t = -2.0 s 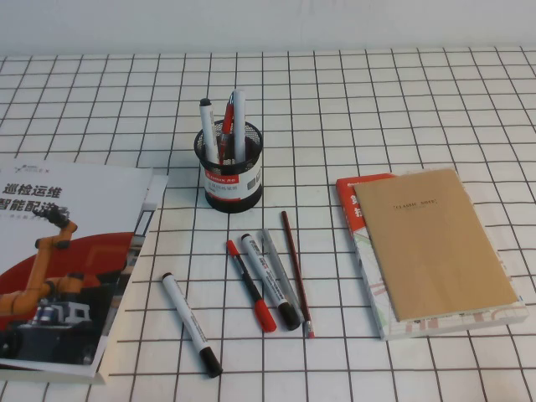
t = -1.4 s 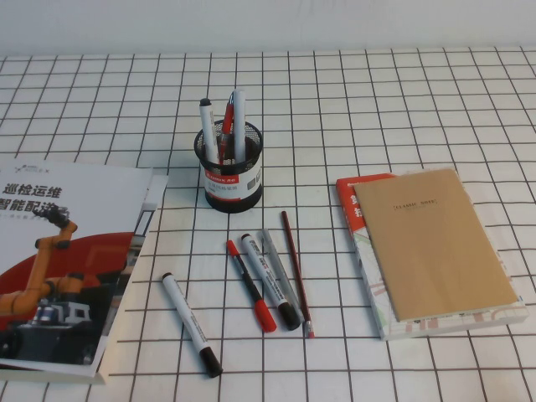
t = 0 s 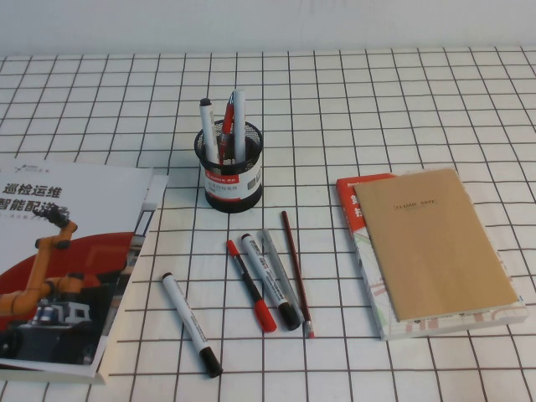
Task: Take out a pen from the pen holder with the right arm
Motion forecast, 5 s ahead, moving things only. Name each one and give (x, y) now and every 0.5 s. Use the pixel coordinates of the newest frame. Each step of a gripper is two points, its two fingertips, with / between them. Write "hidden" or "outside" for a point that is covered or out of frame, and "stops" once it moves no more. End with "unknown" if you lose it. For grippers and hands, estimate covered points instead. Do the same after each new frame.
black robot gripper: outside outside outside (466, 243)/(454, 220) (344, 213)/(341, 181) (223, 183)/(228, 142) (184, 163)/(191, 121) (173, 154)/(183, 119) (183, 160)/(194, 131) (187, 156)/(199, 134) (191, 153)/(204, 137)

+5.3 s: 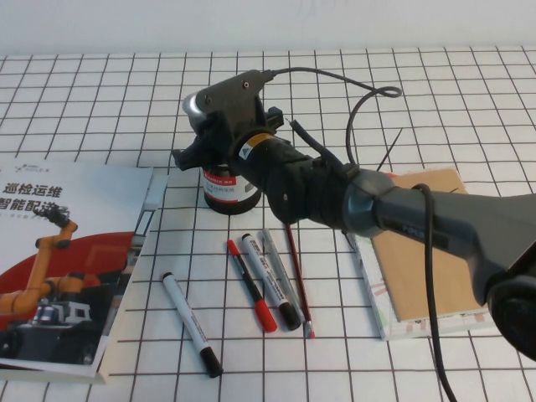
white marker with black cap: hidden (242, 174) (279, 214) (311, 250) (310, 256) (308, 262) (307, 267) stops
black robot gripper: (193, 151)/(206, 139) (217, 155)/(231, 146) (252, 181)/(267, 174) (283, 205)/(298, 200) (283, 212)/(298, 207) (282, 220)/(298, 215) (287, 223)/(301, 216) (340, 215)/(340, 199) (483, 321)/(475, 299) outside outside

